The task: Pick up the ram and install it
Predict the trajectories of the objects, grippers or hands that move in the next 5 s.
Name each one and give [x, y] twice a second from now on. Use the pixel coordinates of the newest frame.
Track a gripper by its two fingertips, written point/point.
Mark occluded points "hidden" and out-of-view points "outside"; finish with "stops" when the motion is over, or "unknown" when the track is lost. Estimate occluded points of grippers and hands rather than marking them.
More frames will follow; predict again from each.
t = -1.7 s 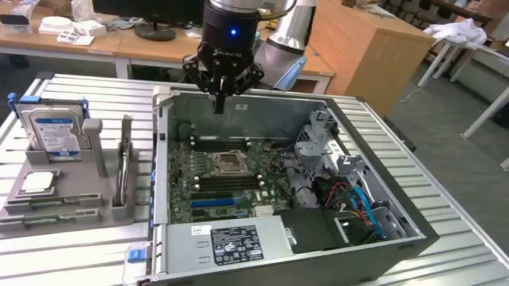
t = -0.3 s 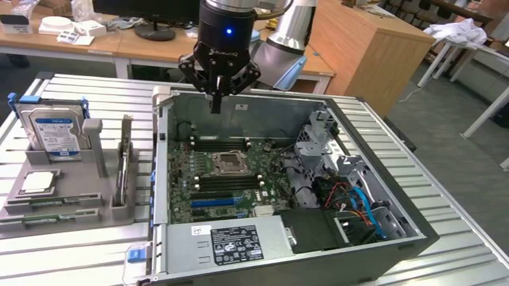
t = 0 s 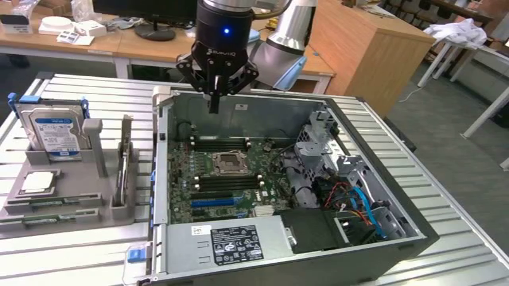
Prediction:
gripper: [213, 110]/[212, 110] [209, 110]/[208, 110] [204, 109]/[204, 109] [200, 109]/[200, 109] [196, 109]/[195, 109] [190, 109]/[190, 108] [185, 108]/[184, 108] [179, 108]/[179, 108] [175, 108]/[174, 107] [169, 107]/[169, 107] [164, 107]/[163, 107]

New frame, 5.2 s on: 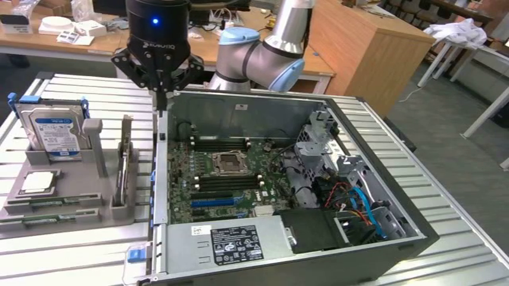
gripper: [162, 107]/[161, 107] [155, 107]/[155, 107] [149, 107]/[149, 106] [143, 106]/[143, 106] [137, 106]/[137, 106] [131, 106]/[131, 106] [126, 106]/[125, 106] [119, 105]/[119, 105] [112, 105]/[112, 105] [105, 105]/[105, 105] [98, 105]/[97, 105]

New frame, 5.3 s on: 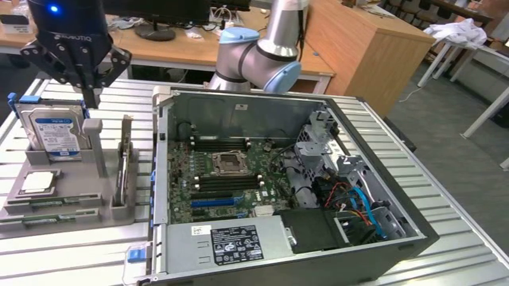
gripper: [94, 105]/[94, 105] [87, 104]/[87, 104] [80, 104]/[80, 104] [73, 104]/[73, 104] [66, 104]/[66, 104] [60, 104]/[59, 104] [53, 104]/[53, 104] [47, 104]/[47, 104] [41, 104]/[40, 104] [36, 104]/[36, 104] [36, 104]/[36, 104]

